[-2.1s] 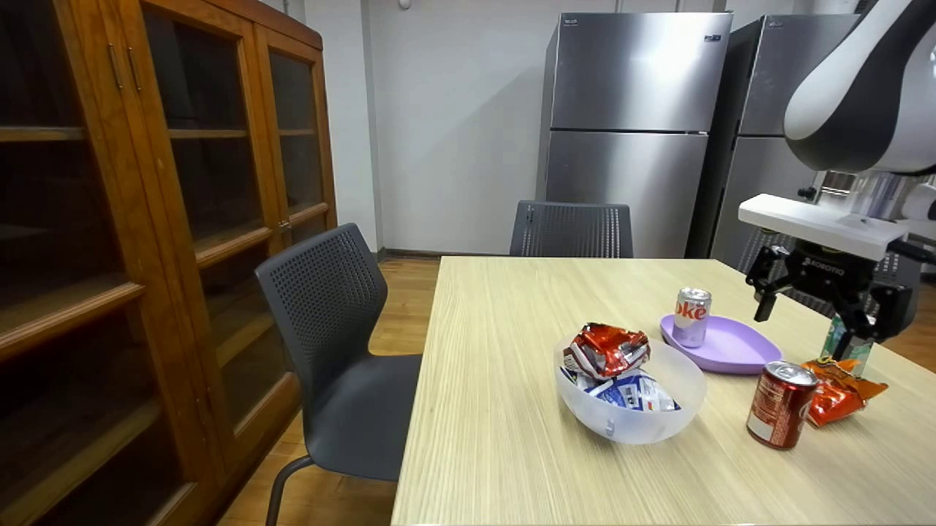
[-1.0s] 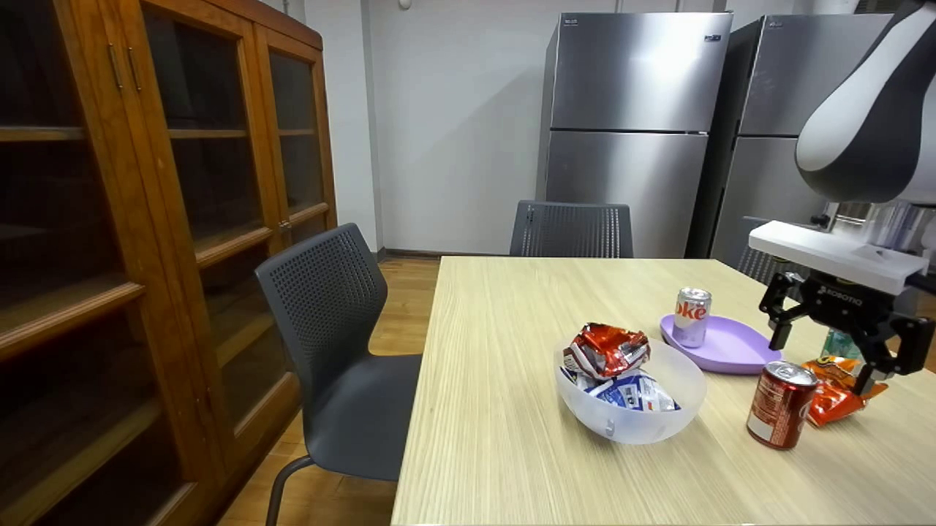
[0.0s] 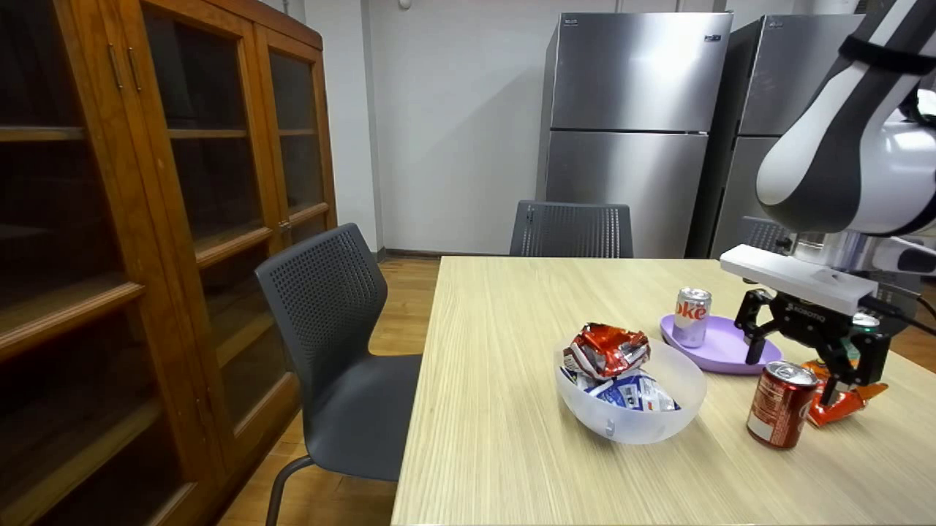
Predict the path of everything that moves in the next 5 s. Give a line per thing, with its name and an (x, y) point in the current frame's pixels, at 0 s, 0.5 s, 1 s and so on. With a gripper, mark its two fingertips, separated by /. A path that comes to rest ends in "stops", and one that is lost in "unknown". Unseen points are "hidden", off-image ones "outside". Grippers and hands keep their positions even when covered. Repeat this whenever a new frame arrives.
red soda can: (781, 405) (782, 403) (780, 392) (772, 354) (763, 321) (760, 312) (757, 302) (749, 303) (738, 308) (733, 313) (730, 317)
gripper: (826, 401)/(753, 365) (811, 399)/(763, 374) (809, 388)/(763, 363) (801, 353)/(757, 329) (790, 319)/(751, 297) (778, 302)/(744, 282) (778, 296)/(748, 277) (770, 301)/(743, 283) (758, 305)/(733, 288) (749, 312)/(725, 295) (755, 305)/(720, 281)

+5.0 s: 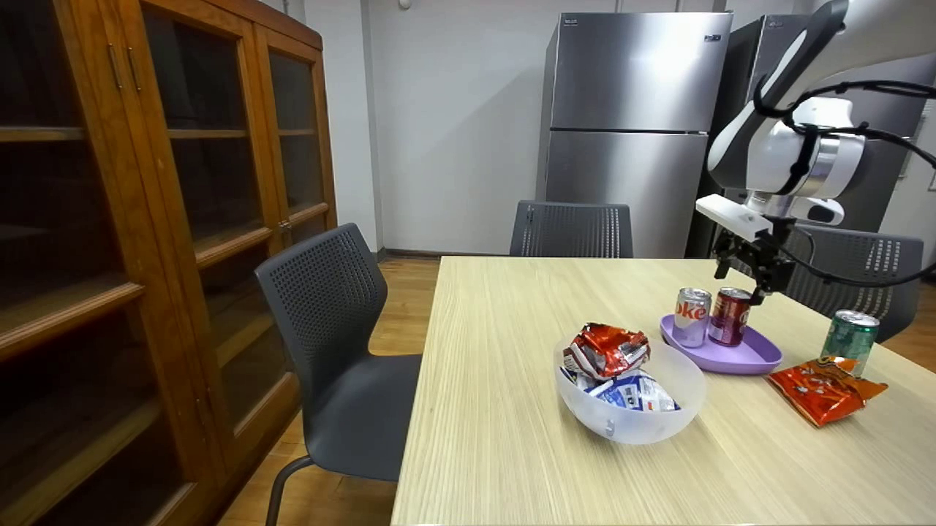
green soda can: (847, 345) (847, 345) (847, 345) (847, 345) (847, 345) (847, 345) (846, 345) (845, 343) (841, 336) (836, 328) (808, 322)
gripper: (755, 305)/(720, 281) (779, 281)/(745, 255) (828, 288)/(792, 260) (872, 315)/(830, 285) (886, 326)/(842, 296) (882, 333)/(839, 302) (871, 337)/(832, 308) (867, 344)/(837, 319) (867, 343)/(842, 323) (857, 328)/(831, 307) (840, 311)/(813, 290)

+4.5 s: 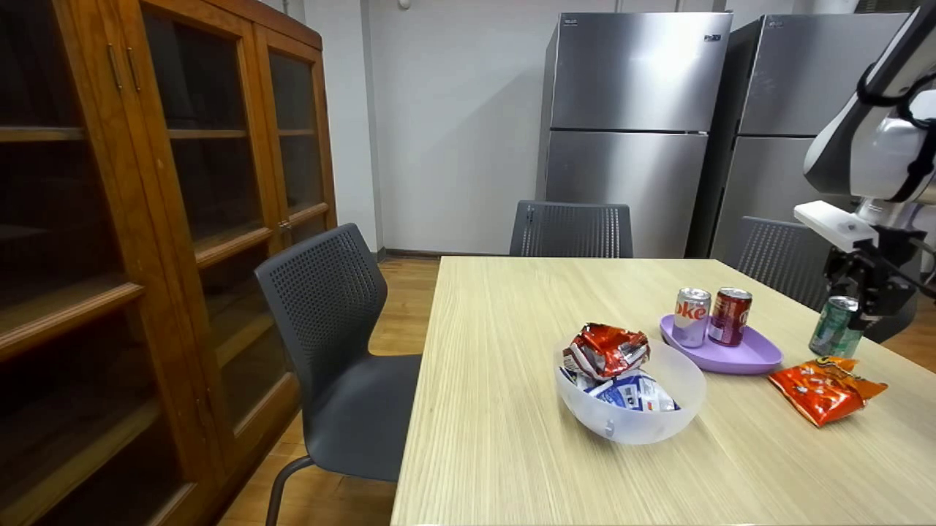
green soda can: (838, 329) (810, 323) (781, 317) (760, 314) (754, 318) (747, 322) (741, 325) (740, 328) stops
gripper: (858, 329)/(832, 309) (842, 312)/(815, 291) (807, 312)/(781, 291) (774, 314)/(750, 293) (770, 319)/(747, 299) (763, 320)/(740, 300) (756, 325)/(734, 306) (754, 325)/(733, 306) (754, 329)/(733, 309) (760, 327)/(729, 300) (766, 307)/(735, 279)

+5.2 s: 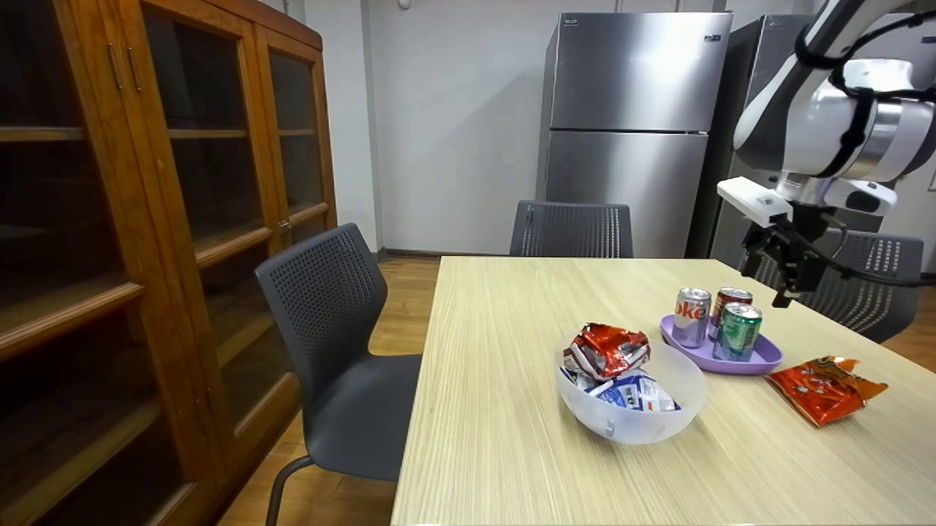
gripper: (780, 306)/(747, 278) (830, 325)/(784, 294) (896, 350)/(822, 321) (921, 358)/(834, 332) (914, 362)/(827, 338) (900, 362)/(816, 342) (885, 364)/(805, 349) (872, 367)/(796, 354) (864, 368)/(789, 356) (852, 370)/(791, 360) (827, 371)/(809, 368)

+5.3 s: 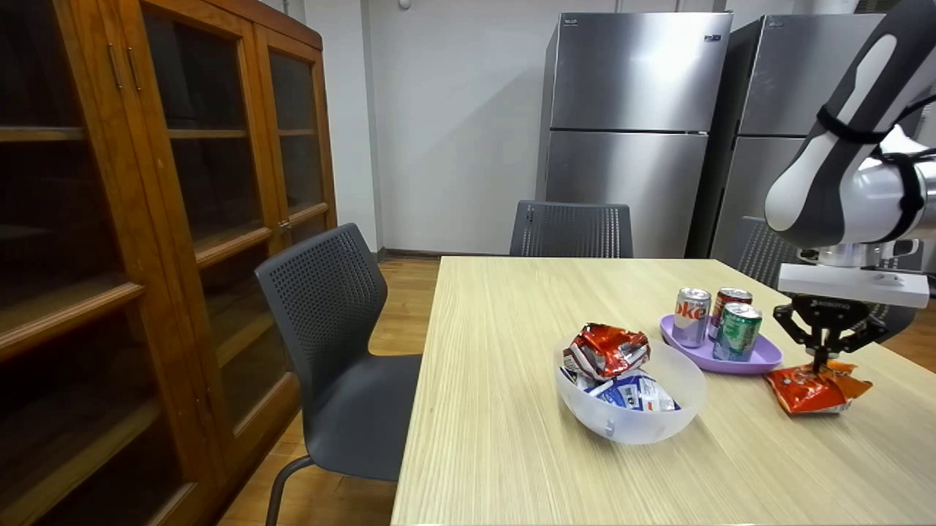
orange snack bag: (815, 387) (815, 387) (809, 385) (766, 365) (724, 345) (714, 336) (704, 327) (695, 323) (686, 336) (680, 348) (676, 361)
gripper: (820, 370)/(819, 370) (826, 374)/(826, 374) (814, 366)/(813, 366) (769, 345)/(768, 345) (725, 326)/(725, 326) (701, 313)/(700, 313) (698, 300)/(697, 300) (694, 301)/(693, 301) (685, 313)/(685, 313) (672, 325)/(672, 325) (664, 337)/(663, 337)

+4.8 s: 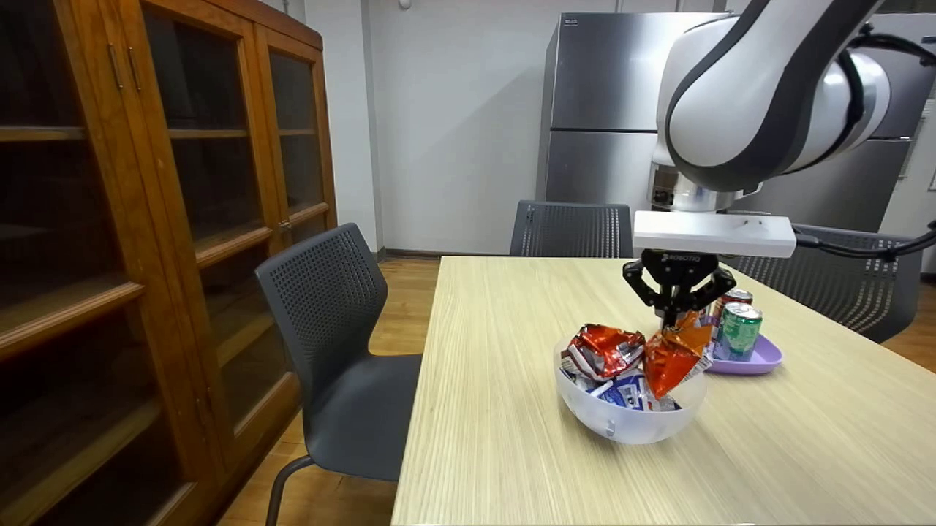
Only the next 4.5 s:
orange snack bag: (677, 355) (674, 370) (674, 380) (676, 381) (679, 375) stops
gripper: (666, 331)/(665, 331) (662, 346)/(662, 346) (662, 361)/(661, 361) (670, 368)/(655, 366) (694, 355)/(638, 349) (707, 341)/(635, 334) (708, 340)/(637, 332) (706, 328)/(635, 321) (699, 315)/(630, 308) (696, 300)/(627, 293)

